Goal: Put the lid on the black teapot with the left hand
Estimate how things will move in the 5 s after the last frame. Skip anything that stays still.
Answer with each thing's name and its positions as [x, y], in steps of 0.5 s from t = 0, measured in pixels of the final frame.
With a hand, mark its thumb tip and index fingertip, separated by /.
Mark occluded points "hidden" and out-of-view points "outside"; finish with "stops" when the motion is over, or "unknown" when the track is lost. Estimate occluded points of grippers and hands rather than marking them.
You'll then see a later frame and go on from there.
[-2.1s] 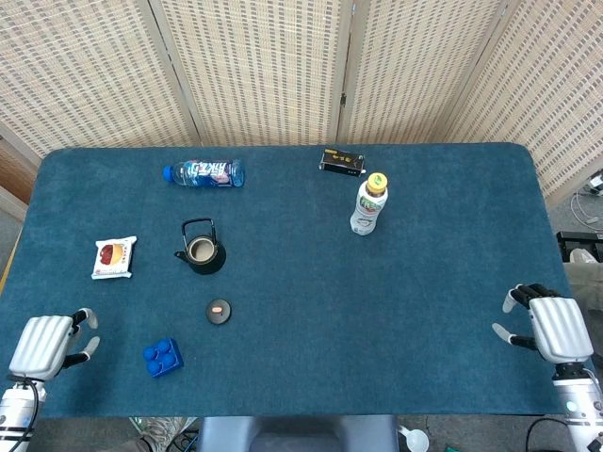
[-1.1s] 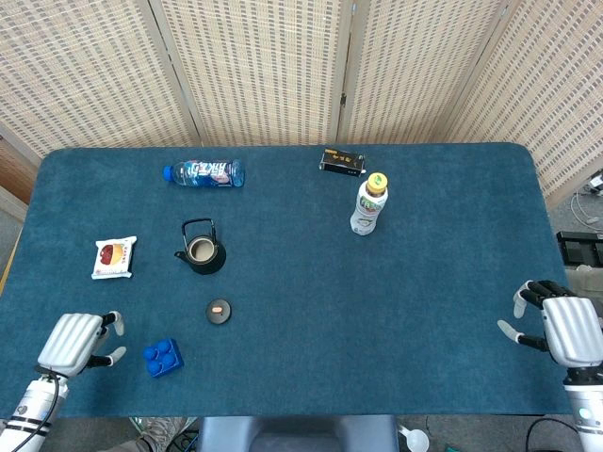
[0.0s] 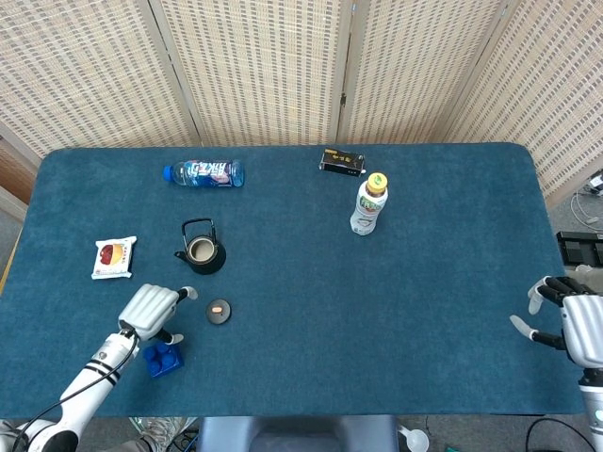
round black teapot lid: [219, 312] [219, 312] [219, 312] [219, 312] [219, 312] [219, 312] [219, 312] [219, 312] [220, 312] [214, 308] [206, 294]
left robot hand: [182, 337]/[196, 298] [196, 334]/[210, 294] [202, 333]/[216, 296] [209, 331]/[222, 295] [213, 331]/[225, 296] [213, 329]/[223, 297] [215, 328]/[223, 298] [217, 328]/[224, 299] [219, 328]/[224, 299] [213, 323]/[219, 294] [206, 310]/[210, 280]
right robot hand: [512, 317]/[532, 313] [515, 316]/[536, 312] [517, 316]/[539, 311] [520, 315]/[542, 311] stops

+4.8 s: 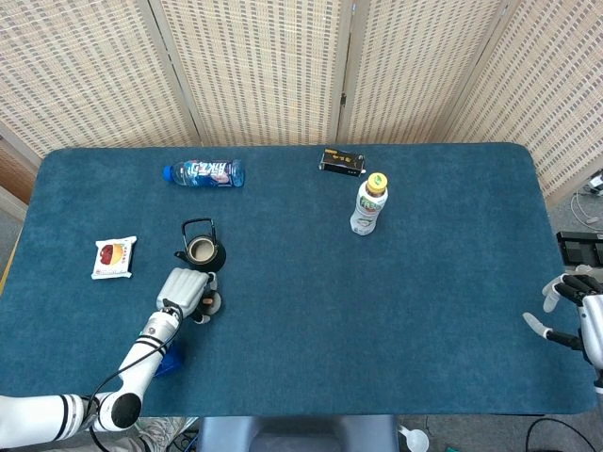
round black teapot lid: [209, 302] [201, 282] [196, 268] [196, 259] [200, 253] stops
left robot hand: [208, 318]/[214, 289] [201, 297]/[204, 267] [197, 283]/[200, 252] [196, 275]/[200, 244] [201, 269]/[205, 239] [201, 266]/[204, 236] [201, 265]/[204, 235] [200, 265]/[201, 234] [198, 264]/[200, 234] [195, 267]/[197, 237] [175, 281]/[176, 250]

